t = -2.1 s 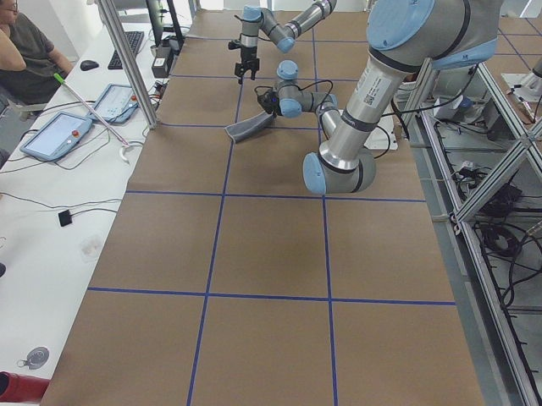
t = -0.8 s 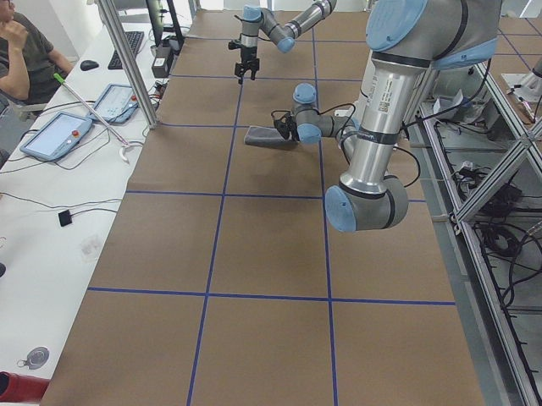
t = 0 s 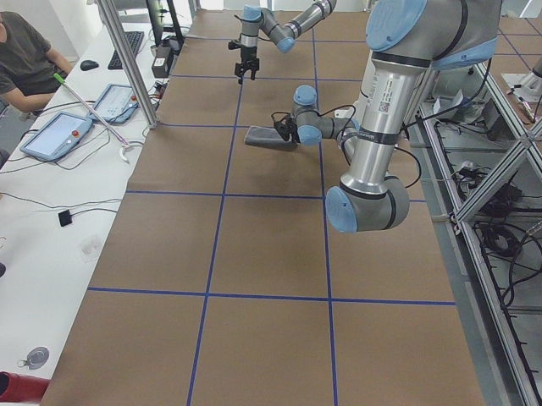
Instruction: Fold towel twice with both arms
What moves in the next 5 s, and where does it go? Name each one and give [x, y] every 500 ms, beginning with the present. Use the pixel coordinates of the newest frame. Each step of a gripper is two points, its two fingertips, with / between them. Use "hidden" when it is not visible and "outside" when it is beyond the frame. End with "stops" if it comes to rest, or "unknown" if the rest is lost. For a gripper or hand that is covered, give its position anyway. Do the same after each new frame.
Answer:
robot's left gripper: [294, 140]/[294, 140] [294, 146]/[292, 144] [294, 149]/[290, 144] [293, 148]/[290, 143] [299, 147]/[295, 142] [299, 146]/[296, 142] [298, 148]/[295, 144] [297, 146]/[297, 146] [298, 147]/[298, 147] [299, 144]/[299, 144] [291, 124]/[290, 123]

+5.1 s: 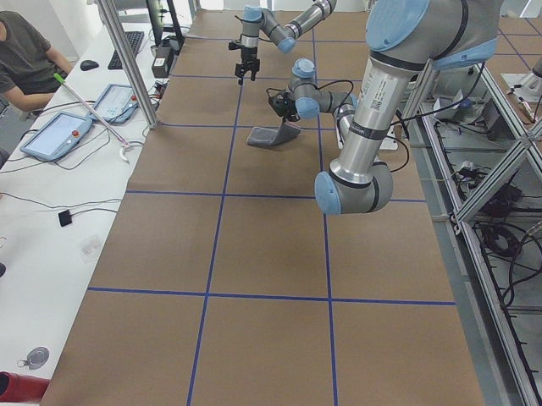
grey towel: [274, 135] [267, 136] [262, 136] stops
robot's left gripper: [287, 121]/[286, 121] [266, 120]/[266, 120] [253, 124]/[253, 124] [248, 129]/[246, 126] [245, 133]/[234, 120] [242, 132]/[229, 117] [251, 147]/[238, 132] [254, 154]/[242, 139] stops
robot's right gripper: [241, 83]/[253, 79] [241, 83]/[253, 79] [241, 84]/[253, 80] [242, 84]/[253, 80] [242, 84]/[253, 80] [243, 89]/[255, 85] [250, 103]/[261, 99] [252, 115]/[262, 112] [254, 120]/[262, 118] [254, 123]/[261, 121] [255, 124]/[261, 122]

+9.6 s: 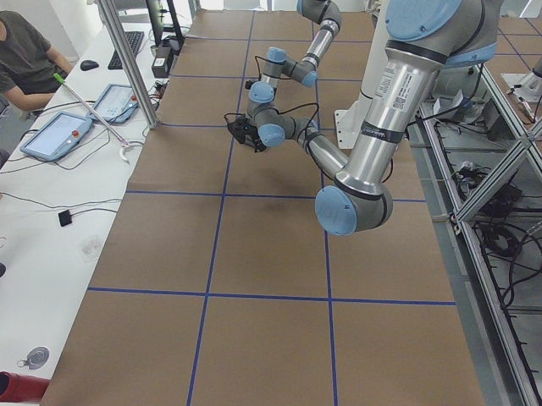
robot's left gripper: [256, 150]/[243, 135] [256, 150]/[243, 135] [255, 149]/[242, 134] [255, 149]/[242, 134] [255, 149]/[242, 133] [255, 148]/[242, 133] [255, 148]/[242, 133] [256, 148]/[243, 133] [254, 144]/[241, 129] [249, 127]/[236, 112] [245, 125]/[234, 110]
robot's right gripper: [256, 125]/[260, 124] [258, 125]/[262, 124] [259, 126]/[262, 125] [260, 125]/[262, 125] [260, 123]/[260, 123] [253, 118]/[253, 118] [252, 118]/[252, 118] [250, 120]/[251, 119] [245, 118]/[248, 117] [237, 93]/[245, 92] [234, 78]/[243, 76]

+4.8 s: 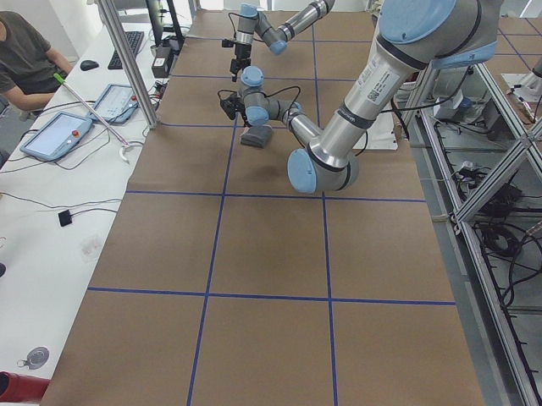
robot's left gripper: [245, 125]/[234, 110] [245, 129]/[235, 114] [243, 132]/[233, 117] [242, 138]/[232, 123] [243, 142]/[232, 127] [241, 143]/[231, 128] [243, 137]/[232, 122] [248, 135]/[237, 120] [255, 138]/[245, 123] [255, 143]/[245, 129] [253, 144]/[242, 129]

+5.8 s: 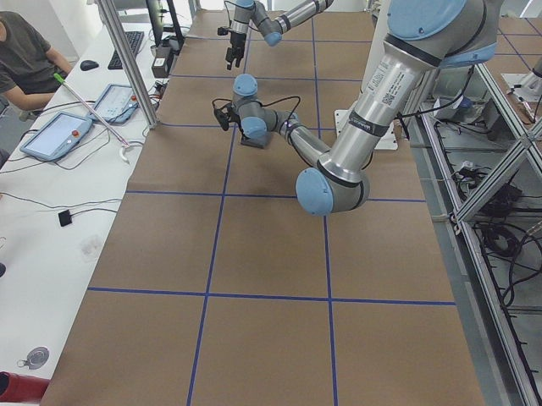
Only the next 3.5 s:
robot's left gripper: [244, 137]/[234, 121] [245, 157]/[241, 139] [244, 196]/[247, 176] [238, 243]/[244, 219] [235, 276]/[238, 247] [231, 282]/[236, 253] [237, 294]/[242, 264] [238, 294]/[242, 265]
robot's right gripper: [230, 69]/[238, 67] [229, 56]/[234, 50] [245, 30]/[247, 24] [261, 16]/[261, 10] [269, 15]/[270, 9] stops

